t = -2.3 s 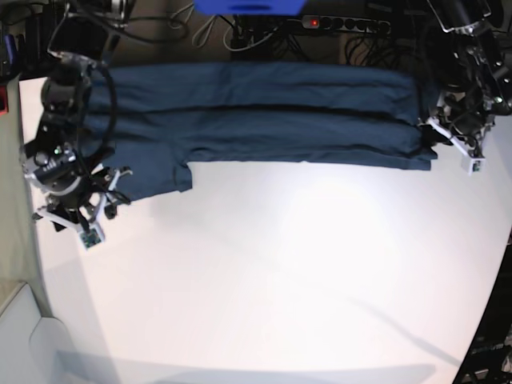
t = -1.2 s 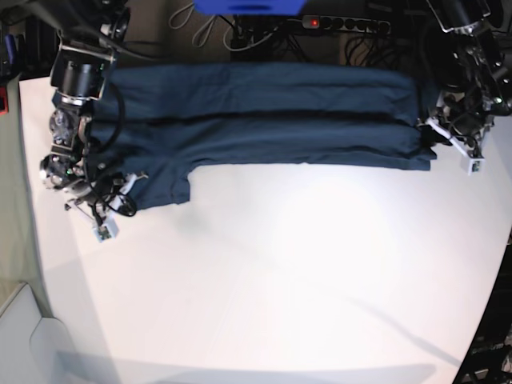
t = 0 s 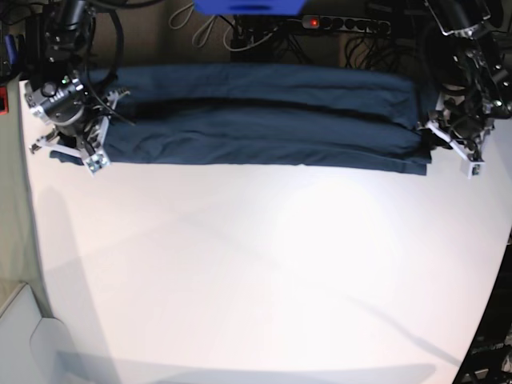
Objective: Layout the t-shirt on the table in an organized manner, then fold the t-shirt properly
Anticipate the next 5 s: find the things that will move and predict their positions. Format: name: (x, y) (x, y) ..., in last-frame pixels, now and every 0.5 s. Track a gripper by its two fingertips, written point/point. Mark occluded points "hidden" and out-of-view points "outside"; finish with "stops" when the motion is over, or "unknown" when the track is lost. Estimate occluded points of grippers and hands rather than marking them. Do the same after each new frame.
dark blue t-shirt: (242, 116) (242, 116) (242, 116) (242, 116) (242, 116) (242, 116) (242, 117) (252, 126) (264, 138) (237, 134) (224, 134)
robot's left gripper: (440, 146)/(424, 146) (440, 146)/(424, 145) (444, 146)/(422, 146) (433, 144)/(412, 144) (427, 142)/(408, 144) (421, 140)/(410, 142) (397, 142)/(396, 142) (440, 155)/(438, 156) (433, 183)/(431, 183) (347, 170)/(345, 170) (289, 175)/(286, 175)
robot's right gripper: (95, 141)/(93, 142) (110, 131)/(108, 132) (107, 129)/(91, 137) (108, 129)/(92, 137) (108, 129)/(92, 137) (108, 132)/(92, 139) (110, 133)/(94, 140) (129, 146)/(114, 155) (143, 155)/(127, 164) stops

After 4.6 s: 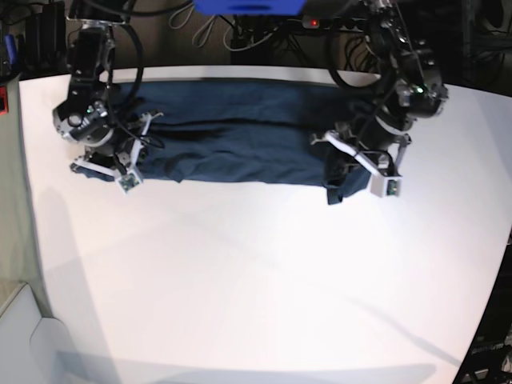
dark blue t-shirt: (233, 134) (222, 134) (213, 134) (212, 134) (210, 134) (210, 134) (210, 134) (210, 134) (207, 135) (209, 141) (210, 146)
robot's left gripper: (333, 169)/(330, 169) (279, 169)/(276, 170) (241, 169)/(238, 170) (236, 169)/(233, 169) (240, 160)/(211, 161) (261, 176)/(261, 176) (225, 118)/(225, 118) (271, 145)/(271, 145) (319, 154)/(319, 154) stops
robot's right gripper: (143, 156)/(128, 165) (142, 156)/(126, 165) (142, 155)/(126, 164) (142, 155)/(126, 164) (142, 155)/(126, 164) (142, 155)/(126, 164) (142, 155)/(126, 164) (135, 161)/(119, 170) (118, 162)/(81, 181) (115, 138)/(79, 150) (121, 151)/(86, 156)

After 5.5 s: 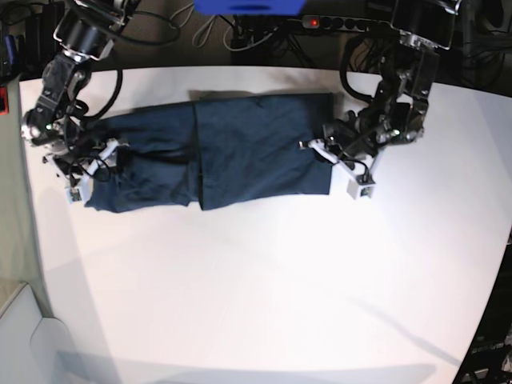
dark blue t-shirt: (212, 152) (215, 153) (212, 152) (231, 153) (264, 154) (271, 155) (274, 155) (276, 155) (289, 153) (305, 149) (305, 145)
robot's left gripper: (320, 155)/(320, 155) (320, 156)/(320, 156) (319, 162)/(319, 162) (320, 163)/(320, 163) (320, 163)/(320, 163) (321, 162)/(321, 162) (320, 177)/(320, 177) (367, 153)/(367, 153) (390, 139)/(390, 139) (370, 144)/(370, 144) (371, 145)/(371, 145)
robot's right gripper: (126, 160)/(101, 163) (118, 162)/(113, 163) (98, 168)/(93, 169) (167, 170)/(161, 172) (269, 162)/(265, 167) (296, 165)/(293, 170) (303, 158)/(300, 163) (301, 163)/(298, 168) (313, 160)/(310, 166) (334, 156)/(332, 162) (348, 137)/(347, 143)

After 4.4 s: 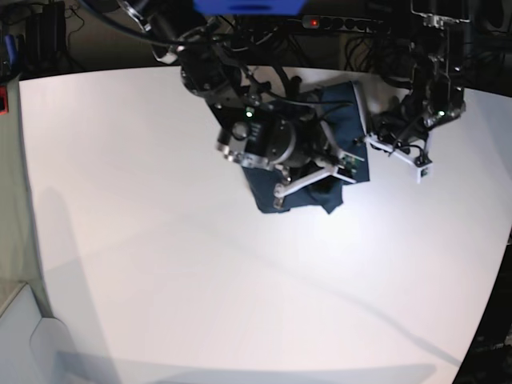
robot's left gripper: (373, 143)/(373, 143) (371, 145)/(371, 145) (371, 145)/(371, 145) (384, 140)/(384, 140) (411, 148)/(411, 148) (352, 154)/(352, 154) (392, 143)/(392, 143) (395, 150)/(395, 150) (395, 140)/(381, 147) (374, 129)/(356, 142) (360, 137)/(341, 149)
robot's right gripper: (334, 156)/(332, 162) (347, 141)/(346, 147) (361, 120)/(356, 147) (330, 170)/(313, 203) (288, 161)/(270, 187) (271, 155)/(253, 179) (265, 154)/(248, 179) (262, 153)/(245, 178) (263, 155)/(246, 179) (262, 155)/(245, 179) (262, 162)/(245, 187)

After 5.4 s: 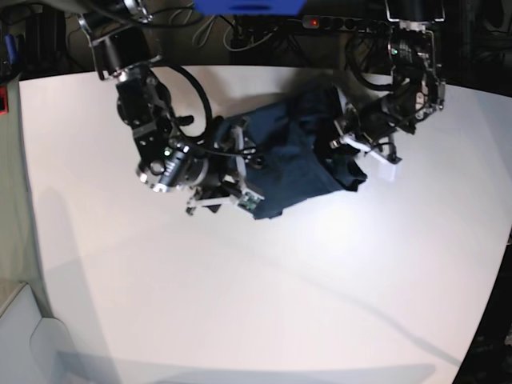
dark blue t-shirt: (288, 151) (279, 157) (273, 174) (235, 195) (231, 201) (232, 194) (231, 189) (231, 188) (232, 189) (230, 186) (226, 173)
robot's left gripper: (329, 144)/(320, 148) (316, 156)/(311, 156) (293, 216)/(288, 211) (233, 221)/(233, 214) (229, 223)/(229, 213) (225, 240)/(228, 207) (232, 287)/(227, 252) (346, 293)/(324, 266) (430, 213)/(430, 213) (453, 159)/(453, 159) (457, 117)/(456, 117)
robot's right gripper: (259, 163)/(242, 188) (182, 208)/(160, 228) (105, 197)/(80, 210) (65, 168)/(41, 177) (66, 168)/(41, 177) (67, 166)/(42, 176) (72, 165)/(46, 174) (109, 177)/(82, 190) (170, 205)/(169, 206) (208, 155)/(207, 156) (197, 156)/(195, 157)

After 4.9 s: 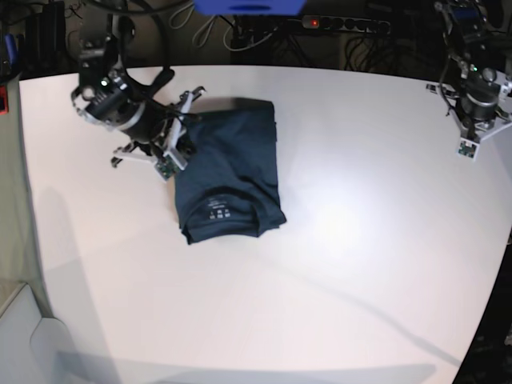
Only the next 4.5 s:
robot's left gripper: (467, 126)/(467, 126) (472, 69)/(472, 69) (476, 18)/(476, 18) (490, 19)/(490, 19) (493, 26)/(493, 26) (434, 20)/(434, 20) (354, 22)/(354, 22) (324, 10)/(324, 10) (331, 15)/(331, 15) (332, 10)/(332, 10)
robot's right gripper: (194, 153)/(193, 154) (150, 98)/(149, 99) (143, 127)/(142, 127) (173, 135)/(172, 136) (184, 126)/(182, 127) (131, 66)/(130, 66) (118, 15)/(117, 15) outside outside (173, 9)/(172, 9)

